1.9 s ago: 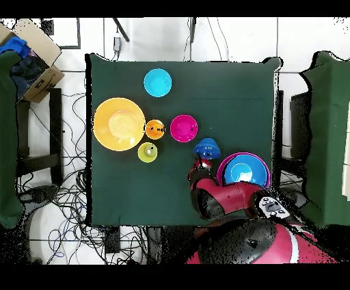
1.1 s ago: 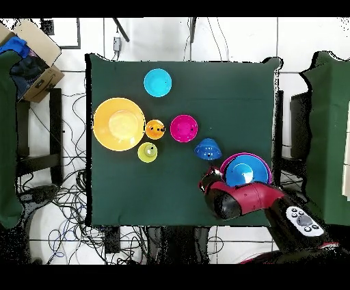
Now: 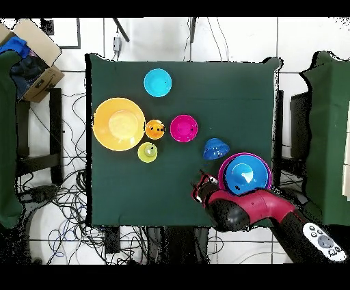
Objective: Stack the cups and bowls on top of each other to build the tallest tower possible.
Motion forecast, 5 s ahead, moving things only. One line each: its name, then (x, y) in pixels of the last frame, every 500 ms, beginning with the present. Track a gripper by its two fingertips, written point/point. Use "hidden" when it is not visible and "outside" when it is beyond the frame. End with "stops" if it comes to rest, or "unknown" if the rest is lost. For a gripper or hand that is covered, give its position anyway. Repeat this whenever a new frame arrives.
gripper: (192, 181)/(198, 173) (185, 192)/(190, 184) (176, 193)/(179, 184) (159, 186)/(160, 176) (165, 182)/(166, 172) (185, 175)/(186, 164) (193, 166)/(192, 156) (202, 159)/(202, 148) (211, 149)/(211, 139) (205, 144)/(204, 134) (199, 144)/(198, 134)

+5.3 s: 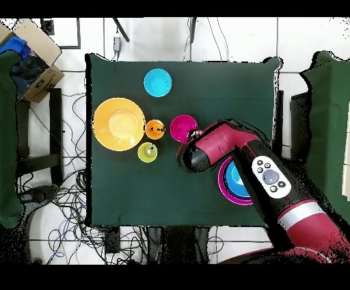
gripper: (199, 143)/(198, 133) (205, 139)/(203, 129) (209, 135)/(206, 125) (204, 133)/(201, 124) (201, 128)/(201, 127) (204, 125)/(204, 125) (207, 128)/(205, 119) (205, 128)/(203, 118) (206, 126)/(203, 116) (207, 121)/(203, 112) (212, 110)/(208, 101)

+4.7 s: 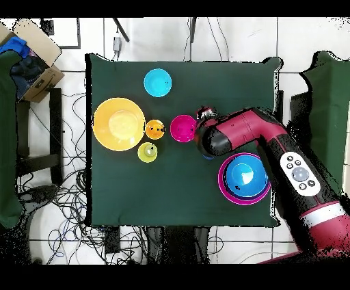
gripper: (209, 119)/(205, 109) (212, 109)/(207, 100) (216, 111)/(210, 102) (234, 116)/(229, 106) (234, 128)/(231, 117) (232, 148)/(233, 137) (236, 152)/(239, 141) (233, 153)/(237, 143) (205, 168)/(209, 157) (189, 175)/(192, 165) (185, 176)/(186, 166)

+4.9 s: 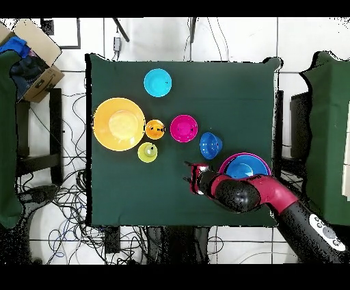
small dark blue bowl: (211, 146) (211, 146) (211, 146) (211, 145) (212, 138) (213, 133) (214, 133) (213, 130) (215, 131) stops
gripper: (185, 176)/(186, 166) (192, 173)/(192, 163) (200, 169)/(198, 160) (211, 163)/(207, 155) (215, 150)/(211, 143) (209, 141)/(203, 136) (203, 137)/(196, 133) (203, 127)/(196, 123) (209, 125)/(202, 121) (211, 124)/(205, 119) (221, 114)/(217, 106)

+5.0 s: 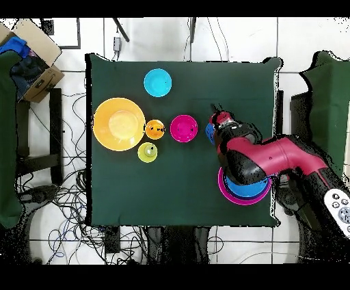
gripper: (221, 114)/(217, 106) (224, 105)/(219, 96) (224, 105)/(218, 97) (220, 110)/(216, 102) (221, 113)/(218, 105) (220, 115)/(217, 107) (214, 120)/(211, 112) (206, 127)/(204, 119) (210, 122)/(208, 114) (223, 103)/(220, 93) (226, 101)/(221, 93)

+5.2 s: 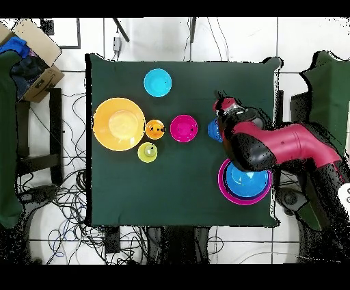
small dark blue bowl: (219, 130) (219, 130) (219, 130) (218, 129) (214, 130) (208, 129) (201, 122) (190, 103) (184, 78) (190, 75) (191, 75)
small magenta bowl: (184, 129) (184, 129) (184, 129) (184, 129) (183, 128) (181, 127) (175, 126) (174, 124) (179, 125) stops
gripper: (226, 105)/(221, 96) (226, 115)/(222, 106) (223, 118)/(219, 109) (216, 126)/(213, 117) (209, 128)/(208, 119) (203, 120)/(202, 114) (197, 118)/(195, 112) (189, 97)/(186, 92) (197, 90)/(193, 78) (209, 86)/(206, 73) (231, 79)/(231, 66)

